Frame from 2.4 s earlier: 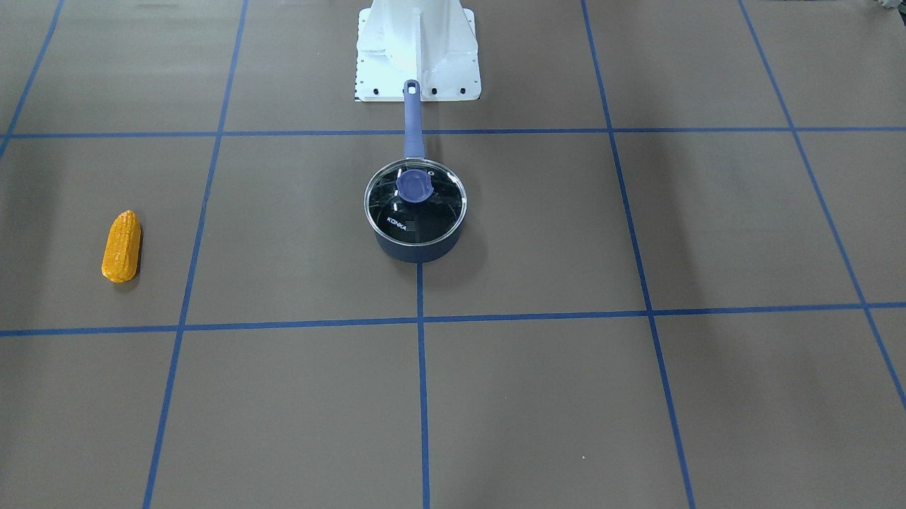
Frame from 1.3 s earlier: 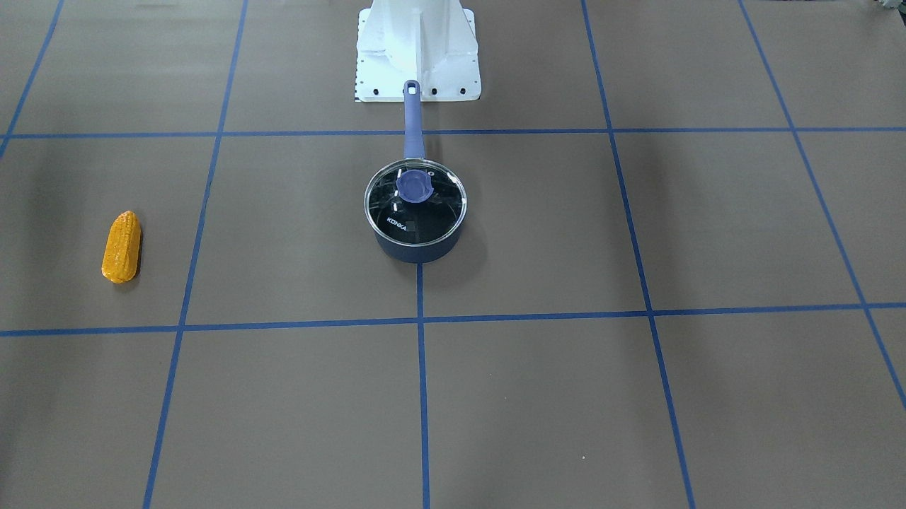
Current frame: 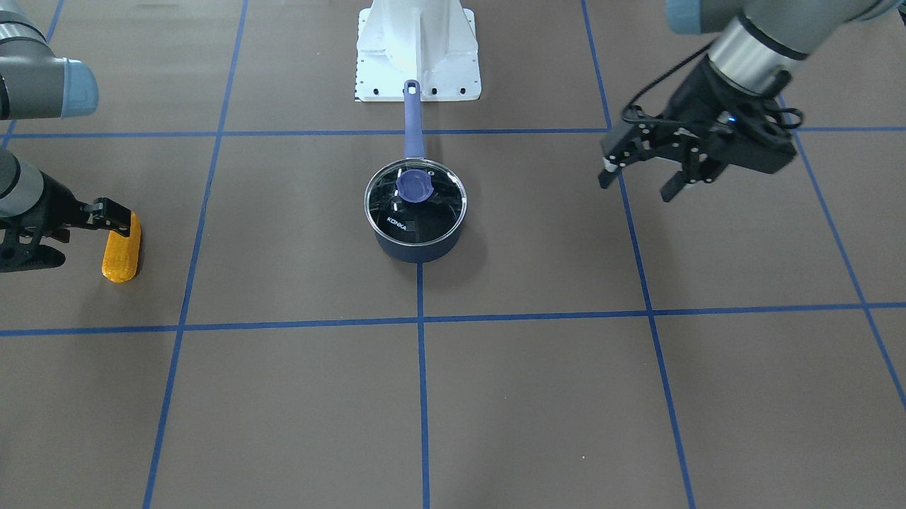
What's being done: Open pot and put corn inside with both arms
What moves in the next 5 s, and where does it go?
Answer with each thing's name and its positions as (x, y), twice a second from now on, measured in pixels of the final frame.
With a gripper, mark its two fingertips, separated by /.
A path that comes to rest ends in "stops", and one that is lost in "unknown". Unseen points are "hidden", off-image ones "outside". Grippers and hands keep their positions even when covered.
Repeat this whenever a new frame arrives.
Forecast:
yellow corn cob: (122, 246) (115, 247) (113, 247) (114, 248) (117, 250) (114, 257) (111, 264) (109, 269) stops
robot's left gripper: (666, 200)/(609, 186) (554, 155)/(494, 143) (527, 151)/(467, 141) (519, 152)/(460, 142) (495, 168)/(436, 160) (466, 190)/(411, 184) (447, 196)/(395, 191) (440, 195)/(393, 191) (433, 197)/(399, 194) (433, 199)/(400, 196) (429, 189)/(396, 185)
robot's right gripper: (126, 233)/(70, 239) (130, 238)/(77, 245) (132, 240)/(81, 249) (134, 240)/(101, 247) (135, 242)/(112, 247) (128, 252)/(104, 256) (132, 260)/(107, 263) stops

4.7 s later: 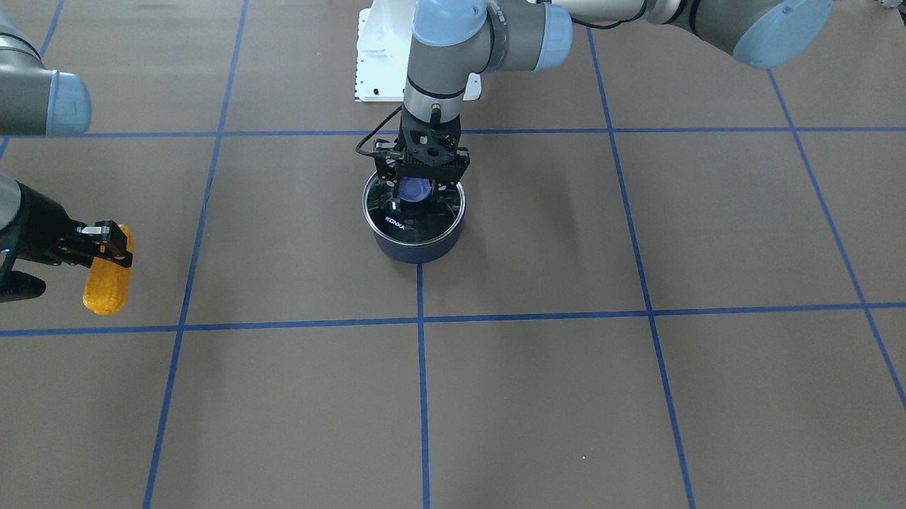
yellow corn cob: (108, 270) (119, 271) (168, 268) (220, 263) (291, 254) (387, 233) (401, 226) (406, 219) (403, 213) (396, 215) (396, 215)
glass lid with blue knob: (413, 199) (423, 188) (481, 200) (543, 215) (620, 228) (702, 229) (711, 229) (712, 228) (711, 227) (712, 224) (714, 220)
robot's left gripper: (432, 197)/(399, 194) (438, 182)/(404, 177) (490, 186)/(456, 178) (581, 214)/(547, 203) (673, 230)/(640, 219) (724, 228)/(694, 216) (734, 229)/(705, 217) (734, 229)/(705, 217) (732, 228)/(704, 216) (734, 225)/(706, 213) (738, 219)/(710, 207)
robot's right gripper: (131, 262)/(106, 266) (141, 264)/(115, 268) (176, 262)/(149, 265) (256, 253)/(230, 253) (342, 243)/(316, 242) (406, 224)/(380, 222) (423, 214)/(399, 213) (420, 208)/(397, 206) (419, 201)/(397, 200) (430, 197)/(392, 197) (423, 209)/(366, 210)

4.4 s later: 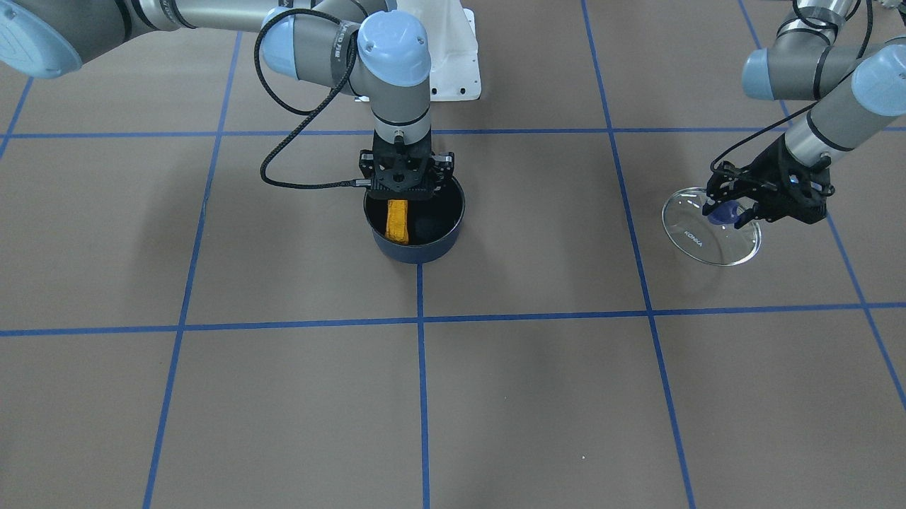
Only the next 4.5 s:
robot's left gripper: (734, 226)/(706, 213) (738, 219)/(710, 208) (737, 216)/(709, 205) (729, 218)/(703, 207) (726, 218)/(699, 207) (725, 220)/(696, 207) (738, 213)/(698, 192) (805, 213)/(763, 188) outside/(868, 184) outside
robot's right gripper: (427, 197)/(395, 197) (425, 208)/(369, 208) (412, 219)/(354, 220) (406, 224)/(347, 225) (406, 224)/(347, 226) (405, 226)/(346, 228) (382, 245)/(320, 246) (235, 299)/(168, 303) (75, 300)/(5, 310) outside

